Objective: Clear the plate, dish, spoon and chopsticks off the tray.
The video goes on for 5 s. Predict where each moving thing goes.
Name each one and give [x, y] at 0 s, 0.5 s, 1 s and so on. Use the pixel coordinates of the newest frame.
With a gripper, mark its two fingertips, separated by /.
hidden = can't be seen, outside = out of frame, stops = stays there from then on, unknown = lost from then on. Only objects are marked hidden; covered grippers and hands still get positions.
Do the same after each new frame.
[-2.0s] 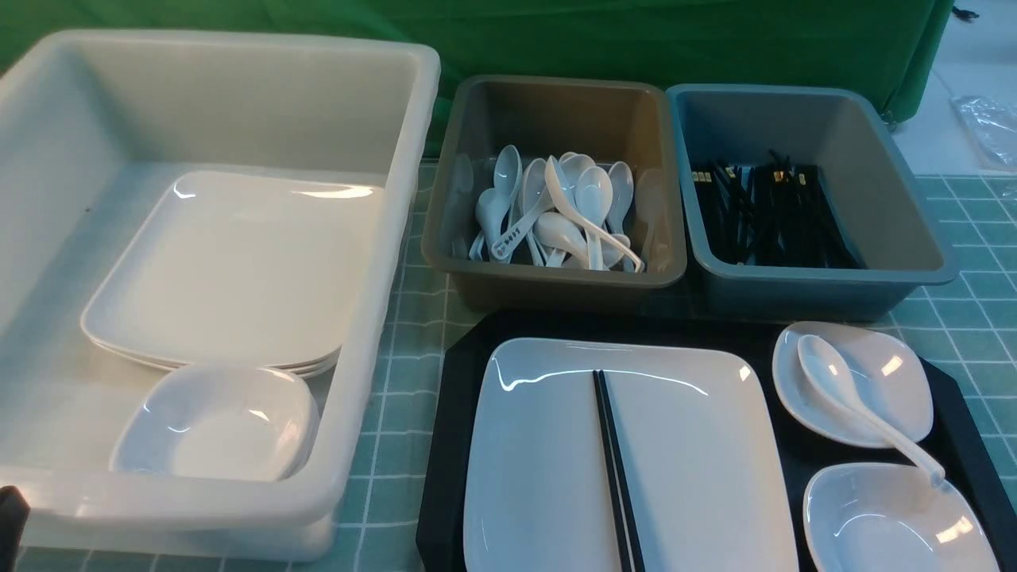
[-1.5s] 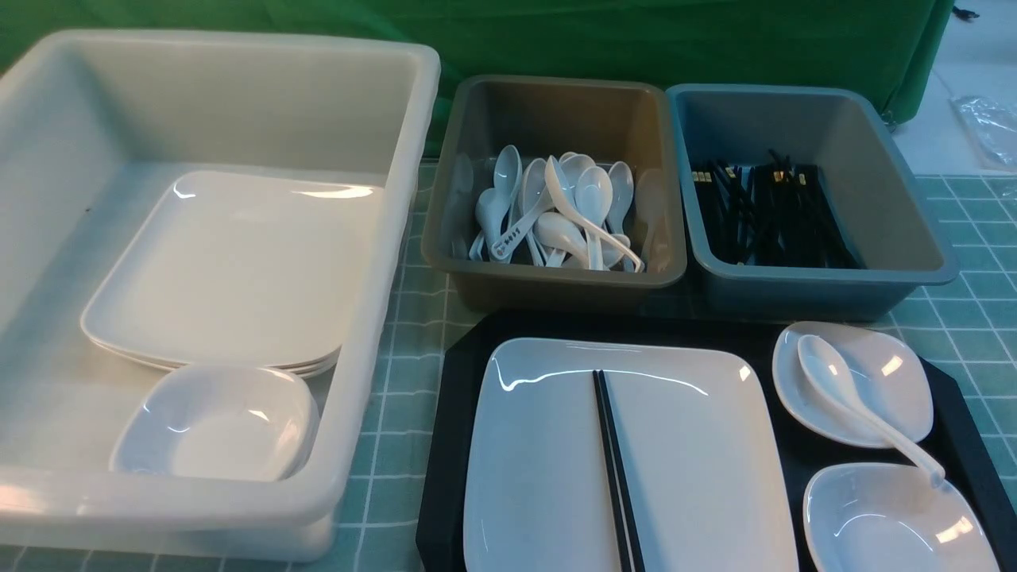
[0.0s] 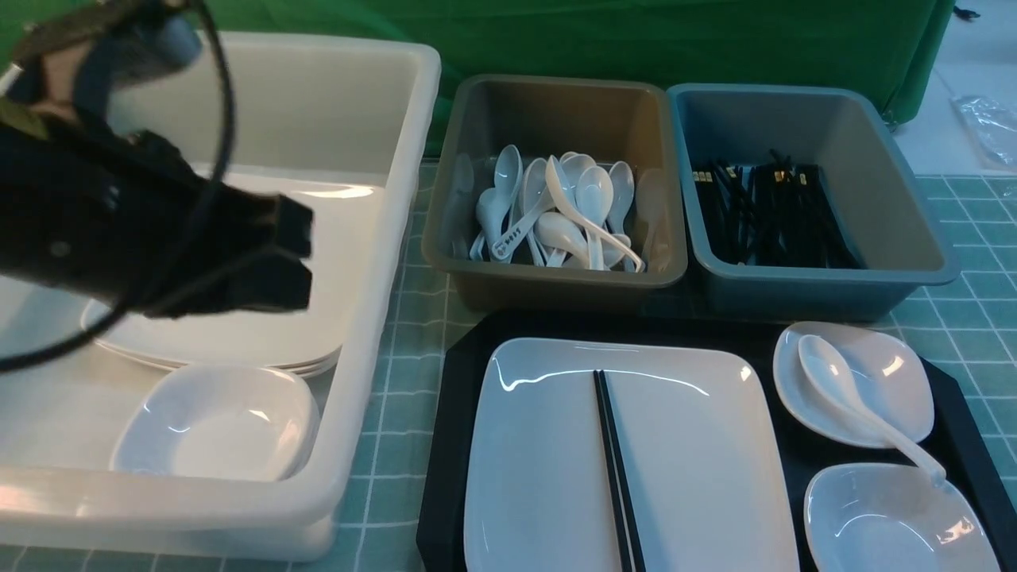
black chopsticks: [620, 481] [625, 488] [631, 494] [680, 405] [797, 173] [788, 200] [761, 214] [752, 213] stops
white soup spoon: [860, 402] [860, 402] [860, 402] [860, 402] [860, 402] [860, 402] [860, 402] [806, 363] [716, 299] [626, 234] [590, 209]
robot's left gripper: [291, 282]/[291, 282] [308, 321]/[308, 321] [307, 321]/[309, 321] [303, 319]/[304, 320] [305, 320]/[307, 321] [314, 325]/[315, 325] [315, 324]/[316, 324] [314, 325]/[316, 325] [314, 325]/[316, 325] [319, 323]/[320, 323] [316, 331]/[317, 331]
robot's right gripper: outside [717, 459]/[763, 439] [594, 501]/[651, 475] [617, 470]/[632, 462] [785, 101]/[803, 99] [764, 132]/[815, 129] [896, 308]/[907, 305] [829, 394]/[869, 381] [823, 344]/[846, 338] [620, 99]/[649, 94] [700, 163]/[712, 159]

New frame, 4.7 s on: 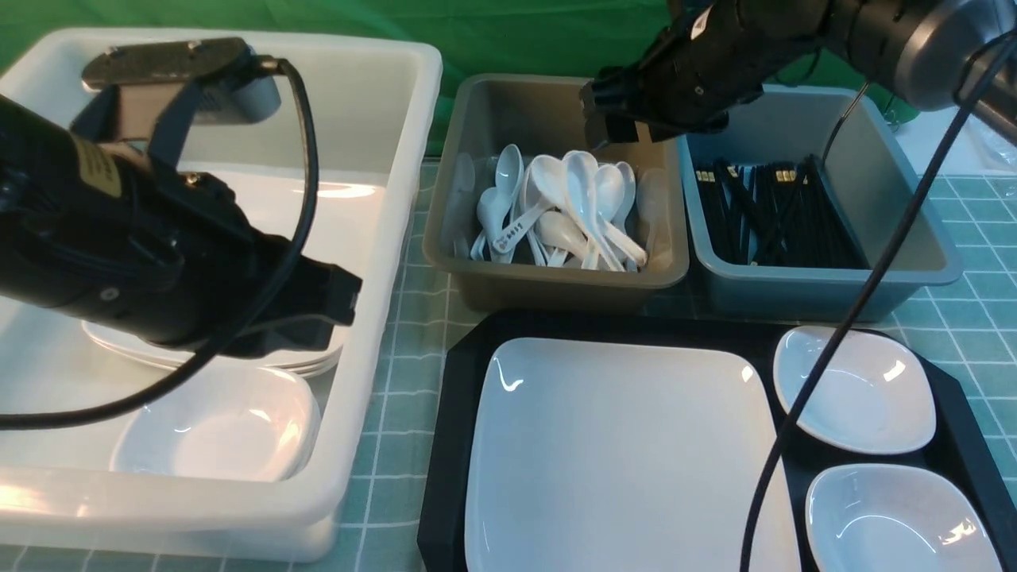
small white dish: [899, 531] [899, 531] [899, 531] [917, 514] [740, 310] [355, 243] [203, 362] [214, 416] stops
small white dish: [855, 389] [855, 389] [855, 389] [855, 389] [855, 389] [855, 389] hidden [855, 389] [855, 389] [862, 391] [888, 396]
robot's left gripper: [317, 329]/[318, 329] [316, 332]/[318, 332] [317, 329]/[319, 330] [317, 329]/[318, 330] [110, 278]/[111, 278] outside outside outside [187, 321]/[188, 321] [206, 329]/[207, 329] [205, 338]/[207, 338]
robot's right gripper: [597, 114]/[655, 107] [764, 245]/[770, 243] outside/[895, 555] outside/[845, 554] [746, 223]/[754, 218] [163, 250]/[170, 242] [168, 381]/[205, 336] [309, 323]/[343, 275] [853, 266]/[865, 258] [808, 440]/[858, 400] [826, 399]/[838, 390]

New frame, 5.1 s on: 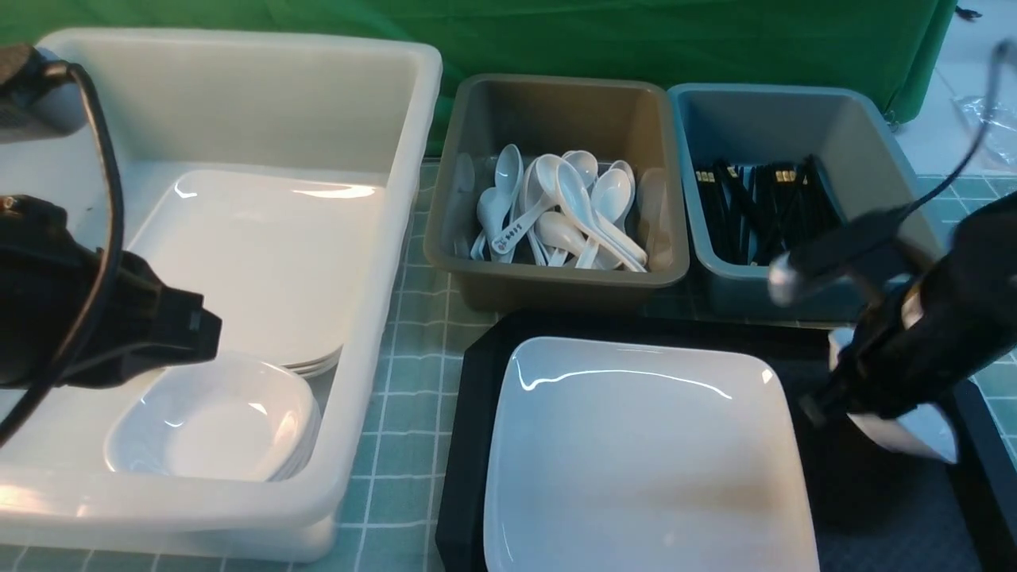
small white dish: [893, 397] [535, 196] [229, 310] [229, 405] [216, 412] stops
large white square plate: [650, 478] [650, 478] [650, 478] [650, 478] [650, 478] [650, 478] [650, 478] [769, 496] stops
robot's left gripper: [205, 337]/[207, 337] [175, 305]/[177, 304] outside outside [147, 319]/[149, 319] [373, 382]/[374, 382] [452, 466]/[453, 466] [509, 488]/[510, 488] [601, 437]/[603, 437] [583, 537]/[629, 552] [598, 352]/[648, 357]
robot's right gripper: [836, 366]/[843, 362] [457, 134]/[464, 128] [178, 312]/[185, 305] [157, 419]/[213, 352] [657, 143]/[660, 140] [827, 485]/[870, 477] [774, 502]/[800, 499] [922, 503]/[934, 504] [931, 504]/[1006, 504] [991, 425]/outside [992, 430]/outside

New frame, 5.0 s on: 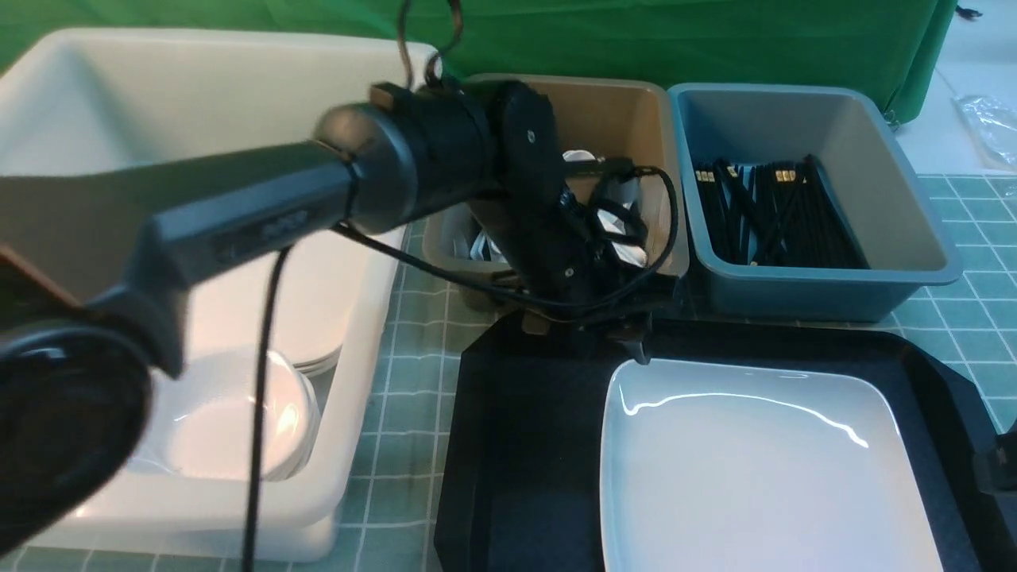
large white square plate: [768, 502] [768, 502] [788, 508] [772, 469] [715, 424] [607, 237] [255, 49] [176, 142] [240, 210] [236, 254] [234, 261]
robot's left gripper: [598, 352]/[648, 357] [615, 393]/[661, 397] [645, 409]/[659, 411] [652, 347]/[655, 348] [634, 272]/[637, 273] [494, 100]/[497, 100] outside [26, 146]/[29, 143] [100, 227]/[103, 224] [58, 303]/[102, 274] [123, 207]/[125, 206]
robot's right gripper: [992, 430]/outside [991, 423]/outside [991, 419]/outside [990, 419]/outside [990, 416]/outside [990, 415]/outside [990, 414]/outside [990, 414]/outside [990, 413]/outside [990, 415]/outside outside

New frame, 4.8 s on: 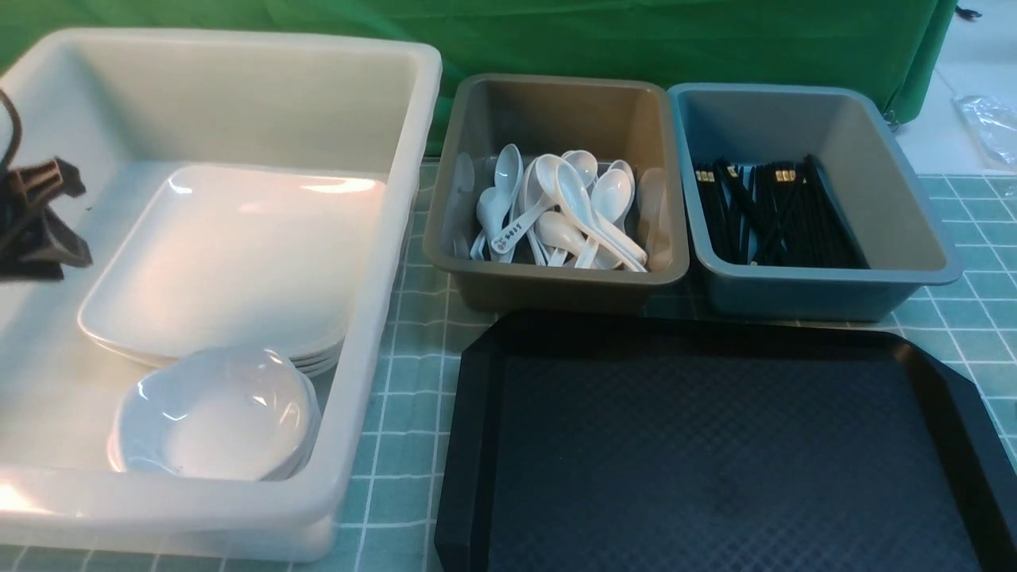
robot's left gripper: [68, 263]/[88, 254] [308, 191]/[308, 191] [110, 422]/[111, 422] [163, 503]/[164, 504] [82, 467]/[84, 468] [38, 507]/[40, 507] stops

